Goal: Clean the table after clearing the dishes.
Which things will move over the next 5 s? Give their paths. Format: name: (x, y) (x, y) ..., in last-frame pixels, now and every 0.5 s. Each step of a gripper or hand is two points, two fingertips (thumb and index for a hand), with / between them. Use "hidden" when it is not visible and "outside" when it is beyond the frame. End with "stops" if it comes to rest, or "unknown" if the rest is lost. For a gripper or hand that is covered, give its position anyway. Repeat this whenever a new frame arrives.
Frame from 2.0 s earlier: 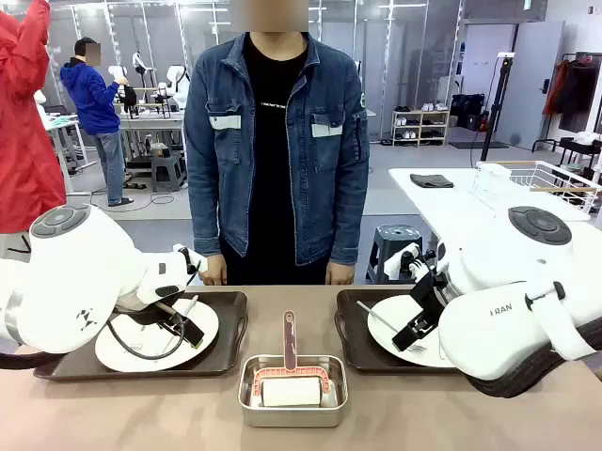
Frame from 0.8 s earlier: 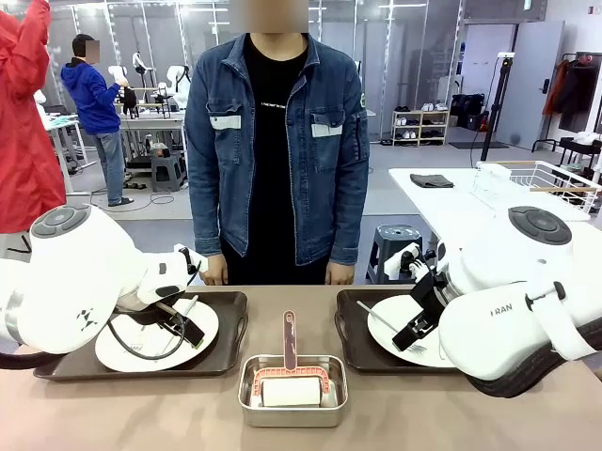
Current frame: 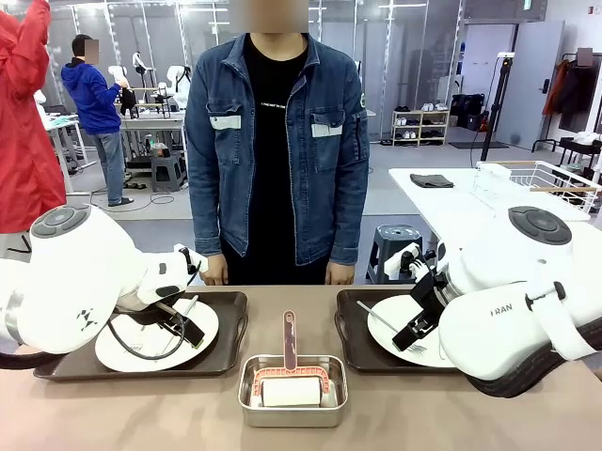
dark brown tray: (437, 332) (437, 332) (437, 332) (437, 332) (437, 332) (437, 332) (437, 332) (436, 331) (430, 326) (424, 297) (450, 242)
white plate: (429, 331) (429, 331) (429, 331) (429, 331) (429, 331) (429, 331) (429, 331) (428, 330) (422, 324) (423, 293) (452, 239)
metal fork: (392, 328) (392, 328) (392, 328) (392, 328) (392, 328) (392, 328) (392, 328) (391, 327) (388, 323) (398, 299) (442, 249)
metal table knife: (447, 328) (447, 328) (447, 328) (447, 328) (447, 328) (447, 328) (447, 328) (446, 327) (441, 321) (434, 288) (450, 235)
hand on the left: (226, 283)/(219, 289) (226, 283)/(219, 289) (226, 283)/(219, 289) (226, 283)/(219, 289) (226, 283)/(219, 289) (228, 283)/(221, 289) (259, 283)/(251, 289) (318, 274)/(317, 284) (337, 299)/(327, 309) (346, 293)/(342, 301) (411, 254)/(405, 261)
hand on the right: (327, 282)/(334, 289) (327, 282)/(334, 289) (327, 282)/(334, 289) (327, 282)/(334, 289) (327, 282)/(334, 289) (329, 282)/(336, 289) (364, 281)/(371, 288) (456, 275)/(466, 280) (457, 285)/(471, 285) (423, 257)/(429, 258) (417, 217)/(412, 220)
robot's left gripper: (199, 344)/(169, 324) (200, 339)/(171, 319) (177, 304)/(154, 290) (87, 261)/(77, 257) (1, 253)/(7, 270) outside outside stops
robot's right gripper: (428, 324)/(397, 345) (427, 321)/(396, 342) (441, 291)/(413, 303) (481, 269)/(470, 259) (578, 282)/(589, 253) (597, 294)/outside outside stops

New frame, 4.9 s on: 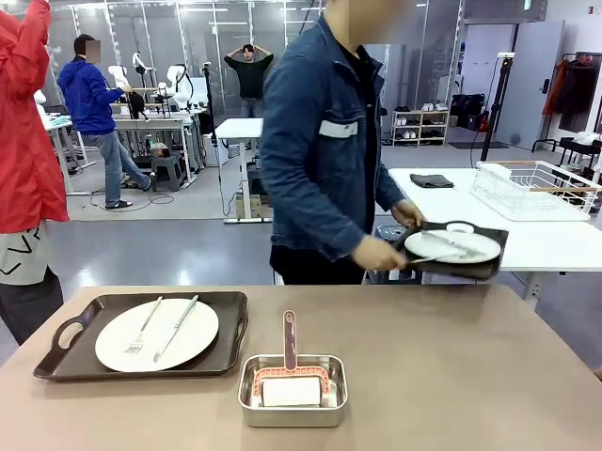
dark brown tray: (451, 250) (450, 211) (453, 209) (456, 206) stops
white plate: (452, 246) (450, 209) (452, 206) (454, 203) (454, 202) (454, 202) (454, 202) (454, 202) (454, 202) (454, 202) hidden
metal fork: (438, 256) (458, 217) (461, 213) (464, 208) (466, 207) (466, 207) hidden hidden hidden hidden hidden
metal table knife: (451, 242) (448, 206) (451, 203) (453, 201) (454, 200) (454, 200) (454, 200) (454, 200) (454, 200) (454, 200) hidden
dark grey cloth: (431, 180) (431, 180) (431, 180) (431, 180) hidden hidden hidden hidden (446, 157) hidden hidden
hand on the left: (404, 260)/(399, 268) (438, 226)/(432, 232) (446, 221)/(440, 228) (454, 216)/(448, 223) (458, 213)/(453, 220) (465, 206)/(460, 213) (444, 180)/(442, 187) outside (435, 153)/(433, 160) outside outside
hand on the right: (419, 223)/(414, 226) (409, 193)/(405, 196) outside outside outside outside outside outside outside outside outside
robot's right gripper: outside outside outside (585, 276)/(590, 249) (458, 227)/(447, 221) (382, 265)/(368, 271) (386, 263)/(372, 269) (380, 262)/(367, 270) (323, 266)/(319, 279) (297, 281)/(297, 290) (289, 297)/(289, 304)

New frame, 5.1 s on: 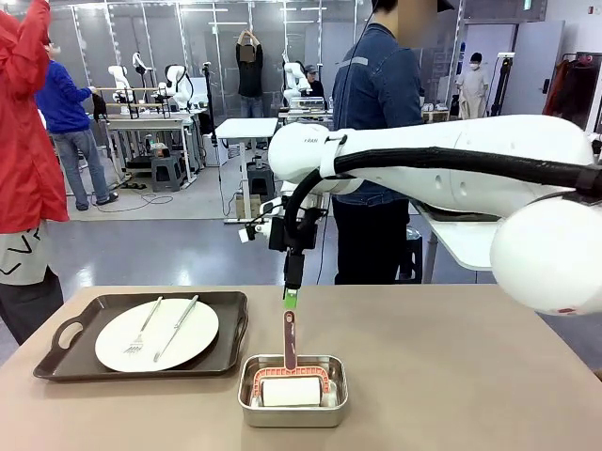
pink lint roller: (291, 368) (291, 368) (291, 368) (291, 368) (291, 368) (292, 355) (301, 310) (334, 298) (362, 324) (369, 330) (385, 327)
dark grey cloth: hidden hidden hidden hidden (438, 154) (443, 155) (439, 163) (445, 151) hidden hidden (433, 168)
hand on the left: outside (489, 136)/(494, 142) outside outside outside outside (435, 163)/(432, 172) (440, 163)/(436, 173) outside outside (452, 199)/(448, 208)
robot's right gripper: (288, 301)/(288, 308) (288, 317)/(290, 321) (288, 330)/(290, 333) (286, 336)/(288, 338) (287, 338)/(288, 338) (288, 331)/(288, 331) (298, 277)/(295, 278) (343, 267)/(336, 266) (387, 300)/(378, 298) (387, 302)/(378, 300) (405, 302)/(397, 298)

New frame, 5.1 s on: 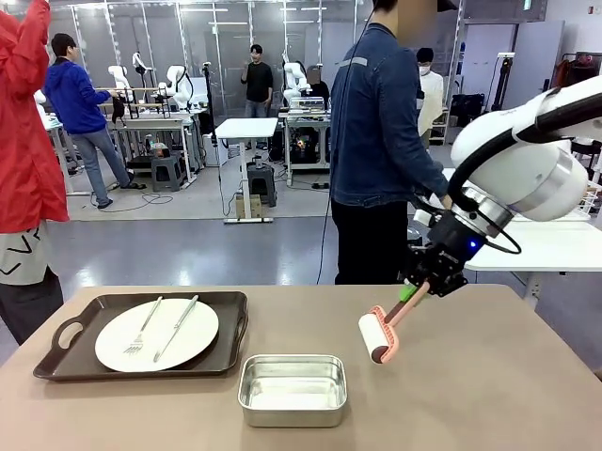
pink lint roller: (388, 326) (378, 328) (377, 334) (401, 337) (442, 338) (486, 339) (519, 339) (538, 337) (540, 328) (541, 319) (542, 316)
white plate: (454, 200) hidden (446, 177) (449, 176) (463, 171) (483, 164) (510, 157) (547, 148) (553, 159) (558, 169) (560, 173)
dark grey cloth: (433, 168) (446, 159) (452, 164) (457, 164) (454, 162) (443, 161) (434, 161) (427, 163) (424, 164) (422, 164) (424, 170)
hand on the left: (452, 199)/(448, 208) (451, 177)/(449, 185) (454, 167)/(449, 176) (453, 165)/(448, 175) (459, 160)/(455, 170) (472, 156)/(469, 166) (501, 147)/(498, 157) (552, 131)/(551, 140) (559, 138)/(560, 147) (565, 145)/(568, 153) (500, 185)/(499, 192)
robot's right gripper: (410, 304)/(402, 300) (399, 310)/(392, 304) (395, 317)/(389, 311) (420, 321)/(414, 315) (466, 324)/(459, 318) (518, 325)/(510, 319) (550, 321)/(540, 317) (560, 311)/(550, 309) (562, 286)/(551, 284) stops

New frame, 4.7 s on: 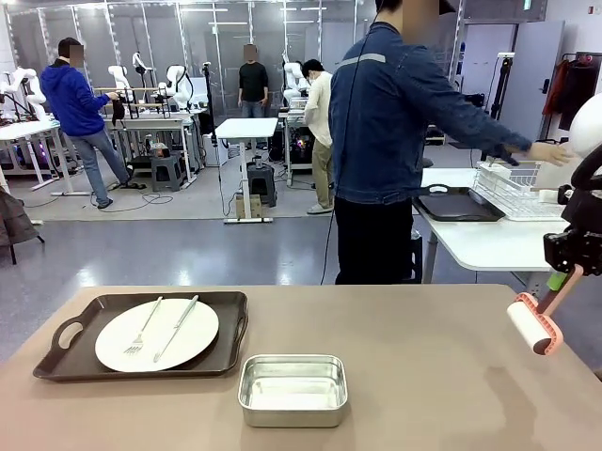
pink lint roller: (542, 316) (542, 316) (521, 293) (444, 259) (360, 259) (321, 282) (328, 274) (298, 309) (292, 327) (287, 344) (284, 352)
dark grey cloth: (420, 164) (426, 174) (427, 181) stops
hand on the left: (568, 148)/(572, 156) (455, 209)/(450, 216) (393, 232)/(385, 235) (394, 229)/(386, 231) (394, 226)/(385, 229) (362, 231)/(354, 236) (264, 252)/(261, 257) (250, 253)/(246, 259) (262, 261)/(258, 267) (270, 268)/(266, 274) (260, 275)/(255, 280)
hand on the right: outside (424, 172)/(428, 168) (418, 172)/(423, 169) outside outside (389, 213)/(394, 217) (357, 241)/(360, 249) (354, 251)/(357, 258) (368, 267)/(372, 274) (378, 280)/(383, 286) (366, 280)/(372, 286)
robot's right gripper: (564, 290)/(553, 288) (564, 290)/(553, 288) (554, 279)/(544, 278) (456, 220)/(450, 224) (359, 220)/(357, 226) (324, 250)/(322, 257) (329, 244)/(328, 251) (301, 276)/(300, 283) (280, 301)/(280, 307) (283, 312)/(283, 317) (280, 325)/(280, 330)

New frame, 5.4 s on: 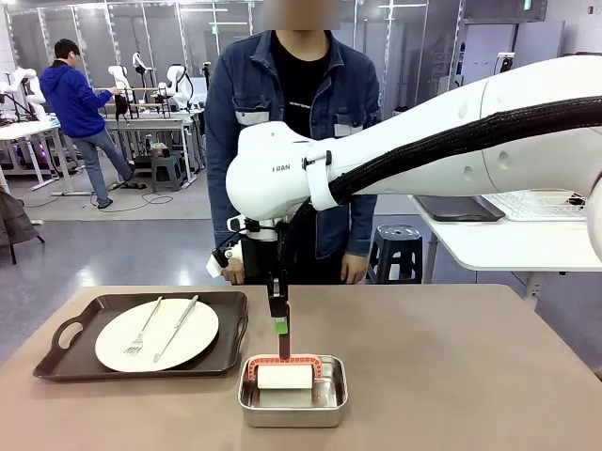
robot's right gripper: (282, 327)/(281, 332) (282, 330)/(281, 335) (283, 311)/(280, 333) (288, 298)/(285, 320) (288, 295)/(285, 319) (288, 296)/(285, 319) (288, 295)/(284, 317) (299, 263)/(291, 271) (299, 263)/(291, 271) (300, 258)/(292, 260) (306, 248)/(297, 243)

